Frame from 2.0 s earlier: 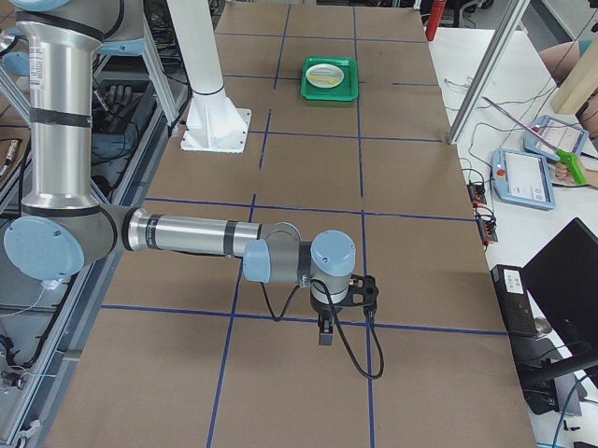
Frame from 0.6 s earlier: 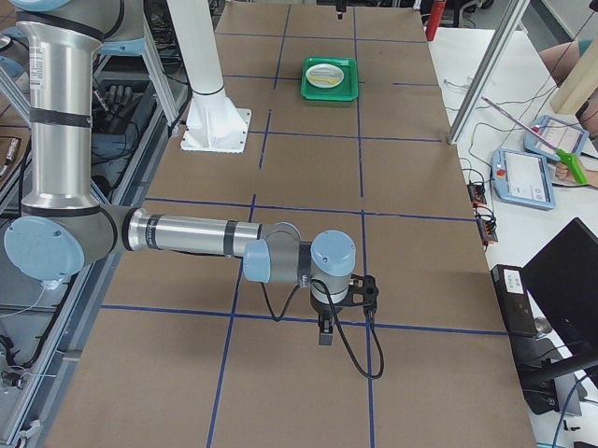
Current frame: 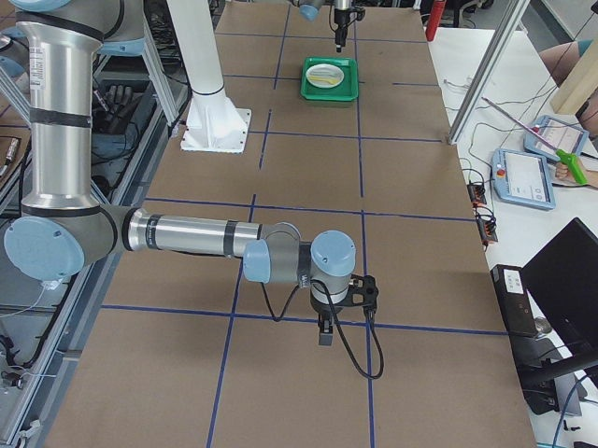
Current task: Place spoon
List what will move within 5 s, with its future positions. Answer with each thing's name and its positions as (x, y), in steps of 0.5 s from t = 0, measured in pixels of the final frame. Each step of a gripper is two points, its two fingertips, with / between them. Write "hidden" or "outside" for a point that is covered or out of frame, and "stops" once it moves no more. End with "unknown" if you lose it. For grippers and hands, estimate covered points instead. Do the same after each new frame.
yellow plastic spoon: (324, 78) (324, 78) (324, 78) (324, 78) (324, 78) (324, 78) (326, 80) (327, 82) (328, 83) (327, 88) (327, 92)
right gripper: (338, 52)/(338, 49) (331, 66)/(331, 63) (325, 80)/(325, 76) (323, 81)/(323, 77) (323, 81)/(323, 78) (323, 81)/(323, 78) (325, 82)/(325, 80) (327, 84)/(327, 81) (328, 85)/(328, 83) (327, 89)/(327, 87) (328, 93)/(328, 90)

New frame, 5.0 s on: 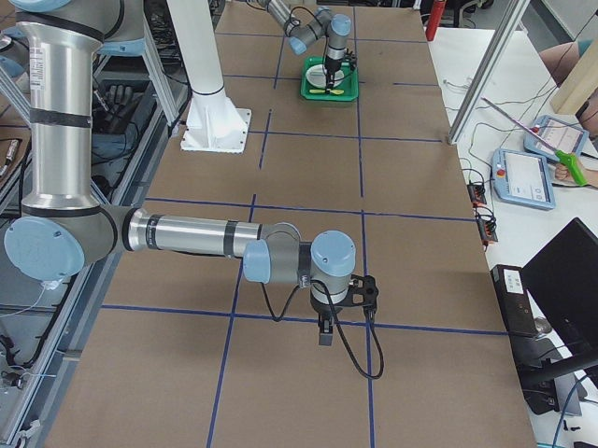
right gripper: (327, 93)/(327, 91) (336, 84)/(336, 81) (345, 75)/(345, 71) (353, 47)/(353, 44) (359, 24)/(359, 21) outside outside outside outside outside outside

